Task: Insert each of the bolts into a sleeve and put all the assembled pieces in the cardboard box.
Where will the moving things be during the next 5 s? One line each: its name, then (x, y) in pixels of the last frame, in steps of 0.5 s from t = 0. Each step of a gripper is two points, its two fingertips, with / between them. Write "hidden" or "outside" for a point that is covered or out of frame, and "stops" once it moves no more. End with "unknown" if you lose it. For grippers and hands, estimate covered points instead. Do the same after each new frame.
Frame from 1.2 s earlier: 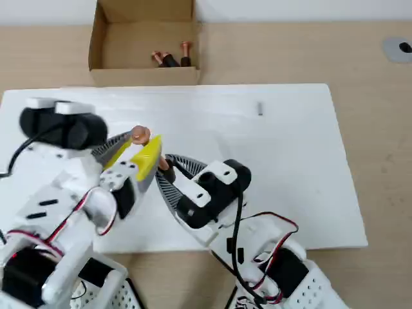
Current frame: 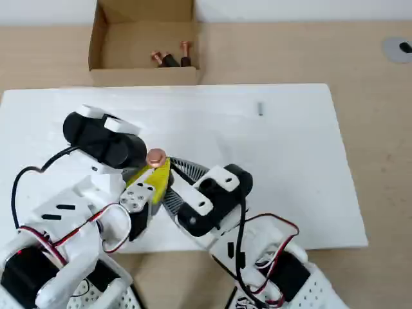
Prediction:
copper bolt: (160, 165) (171, 156) (183, 106) hidden hidden (157, 56) stops
black sleeve: (168, 177) (173, 162) (185, 113) hidden hidden (162, 61) stops
left gripper: (153, 162)/(169, 159) (133, 156)/(166, 162) (99, 149)/(118, 150) (82, 155)/(88, 155) (83, 164)/(96, 163) (84, 173)/(104, 171) (81, 172)/(98, 166) (85, 184)/(106, 180) (89, 167)/(109, 164) (91, 117)/(111, 111) (87, 138)/(103, 133)
right gripper: (160, 176)/(170, 158) (164, 159)/(174, 144) (169, 95)/(182, 88) (158, 40)/(169, 35) (164, 46)/(179, 41) (171, 52)/(189, 47) (230, 48)/(248, 45) (259, 75)/(277, 73) (261, 116)/(279, 114) (257, 154)/(274, 151) (250, 156)/(266, 152)

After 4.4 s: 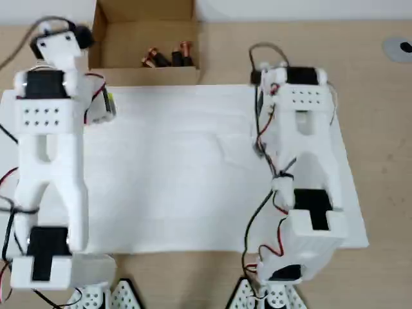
left gripper: (91, 113)/(113, 106) (88, 134)/(105, 129) (84, 155)/(97, 151) (85, 171)/(96, 168) stops
right gripper: (259, 153)/(276, 151) (251, 155)/(267, 152) (244, 157)/(259, 153) (236, 164)/(249, 160) (234, 176)/(246, 172) stops

